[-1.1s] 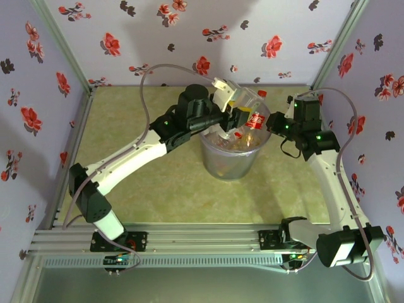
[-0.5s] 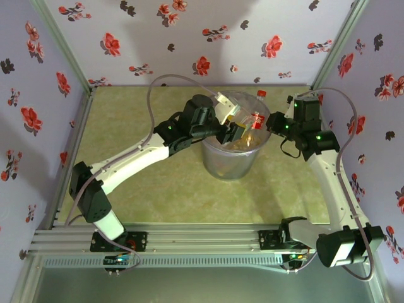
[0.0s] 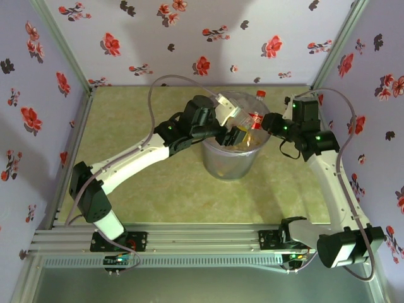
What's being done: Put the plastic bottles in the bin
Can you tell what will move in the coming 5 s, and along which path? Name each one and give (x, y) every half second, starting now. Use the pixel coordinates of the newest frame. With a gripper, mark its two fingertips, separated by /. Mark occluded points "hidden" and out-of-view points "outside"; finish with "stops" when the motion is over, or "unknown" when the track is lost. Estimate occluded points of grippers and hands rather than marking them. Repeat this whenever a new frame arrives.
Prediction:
robot's left gripper: (234, 118)/(246, 131) (237, 112)/(249, 126) (241, 114)/(247, 118) (239, 108)/(247, 114) (190, 91)/(206, 99) (145, 118)/(164, 121) (106, 142)/(133, 138) (90, 167)/(113, 158) (92, 162)/(114, 154) (97, 147)/(119, 140) (104, 145)/(126, 140)
robot's right gripper: (264, 120)/(270, 123) (265, 114)/(275, 118) (267, 114)/(275, 118) (268, 114)/(276, 117) (266, 117)/(273, 120) (263, 114)/(269, 116) (281, 106)/(297, 113) (283, 142)/(304, 153) (282, 143)/(301, 154) (278, 140)/(299, 148) (276, 138)/(298, 144)

